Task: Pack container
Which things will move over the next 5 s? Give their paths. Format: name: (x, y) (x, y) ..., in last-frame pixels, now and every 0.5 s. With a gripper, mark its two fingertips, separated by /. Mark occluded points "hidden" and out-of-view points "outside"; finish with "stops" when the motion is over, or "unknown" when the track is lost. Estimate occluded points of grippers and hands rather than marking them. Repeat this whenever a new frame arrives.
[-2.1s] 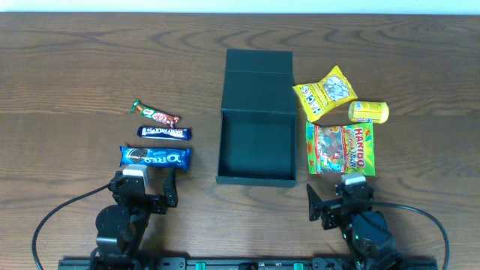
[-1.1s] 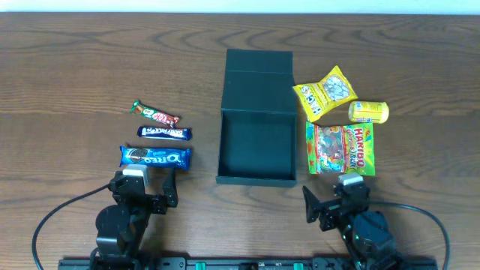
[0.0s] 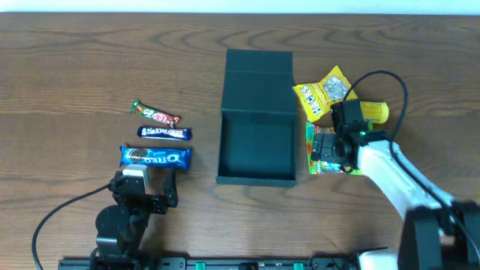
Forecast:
green Haribo candy bag: (340, 149) (341, 140) (344, 145) (294, 146) (258, 153) (256, 156) (256, 161) stops
left gripper: (120, 171)/(173, 169) (120, 171)/(173, 169) (120, 171)/(173, 169) (120, 171)/(173, 169) (120, 171)/(173, 169) (120, 171)/(173, 169) (120, 171)/(173, 169) (120, 171)/(173, 169) (135, 167)/(178, 168) (153, 163)/(184, 168) (165, 157)/(182, 169)
right gripper: (316, 149)/(359, 149) (324, 141)/(347, 143) (330, 141)/(349, 143) (279, 147)/(298, 151) (246, 148)/(270, 153) (242, 141)/(260, 144) (244, 144)/(258, 146) (243, 141)/(258, 142) (258, 135)/(279, 136) (277, 129)/(307, 130) (289, 126)/(324, 127)

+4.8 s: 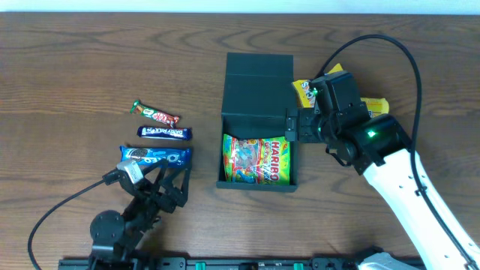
blue Oreo pack: (155, 157) (155, 157) (155, 157) (155, 157) (154, 161) (189, 146) (249, 119) (263, 120) (264, 135) (261, 133) (260, 133)
left gripper: (164, 160)/(187, 168) (166, 153)/(173, 170) (169, 145)/(159, 173) (169, 144)/(154, 175) (164, 150)/(154, 173) (197, 137)/(189, 157) (255, 111)/(248, 131) (268, 111)/(262, 131) (271, 127)/(264, 146) (271, 126)/(263, 147) (263, 109)/(277, 132)
right gripper: (289, 125)/(324, 126) (289, 127)/(324, 128) (289, 129)/(325, 129) (290, 131)/(325, 131) (297, 128)/(332, 129) (312, 125)/(346, 129) (332, 123)/(365, 132) (336, 123)/(369, 133) (337, 124)/(369, 133) (337, 124)/(369, 134) (339, 127)/(362, 133)

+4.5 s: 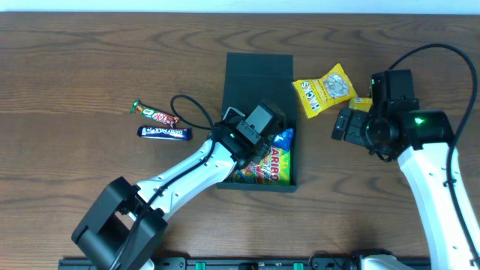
yellow candy bag: (324, 92) (324, 92) (324, 92) (324, 92) (324, 92) (324, 92) (324, 92) (325, 91) (326, 92) (326, 92) (297, 126)
left gripper: (271, 126)/(263, 147) (263, 109)/(277, 132) (227, 100)/(257, 123) (179, 104)/(215, 127) (172, 108)/(208, 130) (161, 111)/(196, 130) (157, 114)/(191, 132) stops
right gripper: (337, 124)/(369, 134) (339, 127)/(362, 133) (321, 130)/(336, 133) (285, 132)/(296, 133) (278, 128)/(290, 130) (308, 119)/(327, 124) (329, 96)/(351, 112) (329, 80)/(348, 98) (324, 84)/(338, 92) (324, 82)/(336, 88) (298, 116)/(309, 117)

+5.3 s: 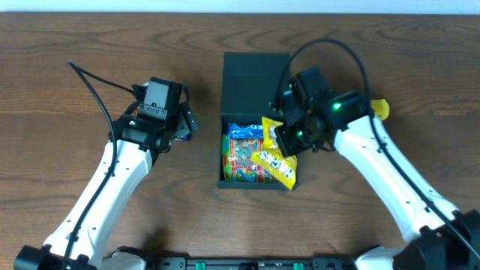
yellow candy bag: (279, 152) (274, 160) stops
yellow Mentos bottle: (368, 109) (368, 109) (368, 109) hidden (368, 109) (370, 111) (360, 99) (289, 132) (254, 160) (251, 162) (247, 163)
right gripper: (280, 142)/(289, 139) (274, 152)/(284, 151) (278, 147)/(294, 150) (333, 112)/(363, 127) (359, 92)/(370, 133) (365, 99)/(368, 125) (356, 89)/(364, 111) (283, 130)/(300, 136) (247, 159)/(268, 154) (247, 161)/(266, 154) (242, 161)/(262, 158)

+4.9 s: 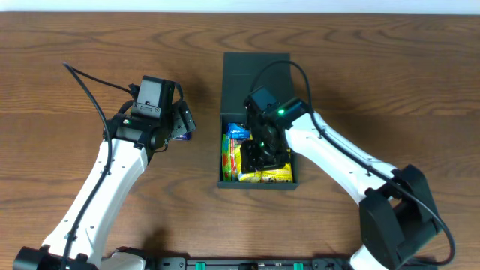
yellow Mentos bottle: (248, 164) (238, 163) (233, 163) stops
purple Dairy Milk bar: (164, 133) (164, 133) (164, 133) (164, 133) (164, 133) (164, 133) (162, 136) (160, 140) (158, 144) (185, 139) (219, 133)
left gripper: (154, 113)/(190, 130) (154, 113)/(190, 130) (154, 113)/(190, 130) (150, 117)/(187, 132) (177, 116)/(151, 149) (171, 121)/(155, 149) (167, 126)/(154, 149) (164, 131)/(153, 149) (160, 136)/(151, 149) (187, 132)/(179, 144) (221, 126)/(215, 138)
right gripper: (243, 161)/(263, 158) (233, 161)/(252, 158) (225, 163)/(245, 157) (243, 146)/(265, 138) (274, 129)/(299, 123) (275, 130)/(300, 124) (281, 127)/(306, 123) (287, 123)/(314, 120) (294, 119)/(322, 118) (307, 116)/(336, 118) (322, 114)/(351, 119)

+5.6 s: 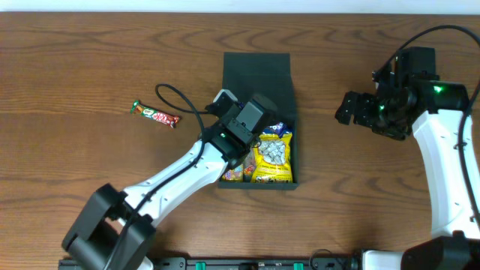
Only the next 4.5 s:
red and green KitKat bar: (155, 114) (155, 114) (155, 114) (155, 114) (155, 114) (154, 116) (153, 118) (152, 121) stops
left gripper: (262, 118)/(257, 131) (261, 118)/(256, 133) (221, 91)/(206, 123) (177, 92)/(161, 128) (170, 105)/(155, 135) (168, 110)/(155, 135) (164, 114)/(154, 133) (161, 118)/(153, 132) (160, 122)/(152, 133) (160, 122)/(152, 134)

